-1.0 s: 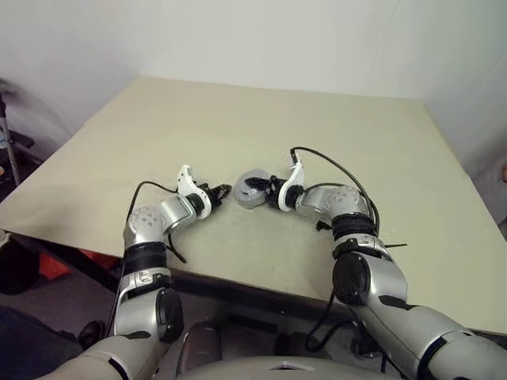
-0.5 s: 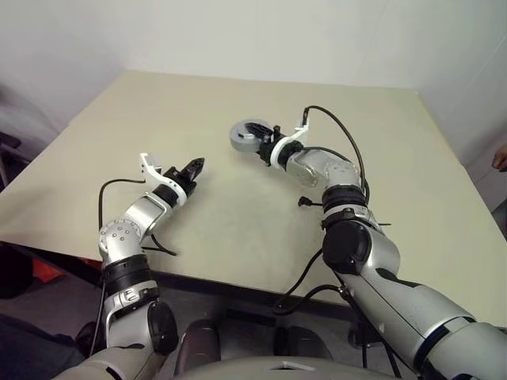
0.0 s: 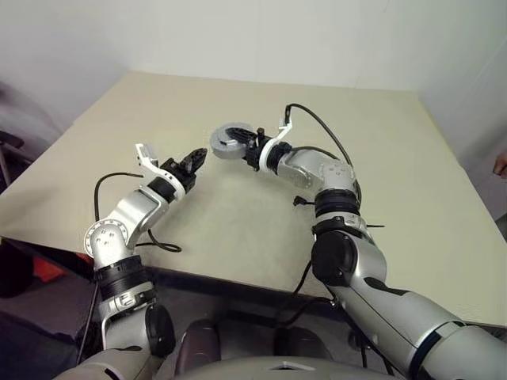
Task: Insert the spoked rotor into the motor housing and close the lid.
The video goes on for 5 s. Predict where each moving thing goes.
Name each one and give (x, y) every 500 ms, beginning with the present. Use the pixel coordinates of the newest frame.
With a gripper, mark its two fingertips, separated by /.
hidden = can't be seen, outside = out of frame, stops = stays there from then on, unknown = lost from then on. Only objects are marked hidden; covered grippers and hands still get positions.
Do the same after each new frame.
gray round motor housing with lid: (232, 141) (234, 140) (231, 138) (229, 138) (227, 137) (226, 135) (223, 134) (187, 154) (151, 179) (154, 186) (161, 187)
left gripper: (207, 149)/(204, 154) (213, 146)/(212, 161) (215, 137)/(215, 153) (216, 133)/(215, 150) (216, 130)/(215, 147) (215, 127)/(215, 146) (212, 126)/(212, 145) (176, 148)/(178, 164) (141, 174)/(145, 187) (147, 174)/(152, 195) (214, 182)/(207, 203)
right gripper: (226, 131)/(229, 147) (227, 130)/(230, 146) (222, 128)/(226, 145) (220, 127)/(224, 144) (217, 127)/(222, 143) (217, 124)/(221, 142) (227, 112)/(237, 142) (243, 119)/(252, 145) (252, 129)/(261, 153) (254, 131)/(264, 155) (254, 133)/(267, 155)

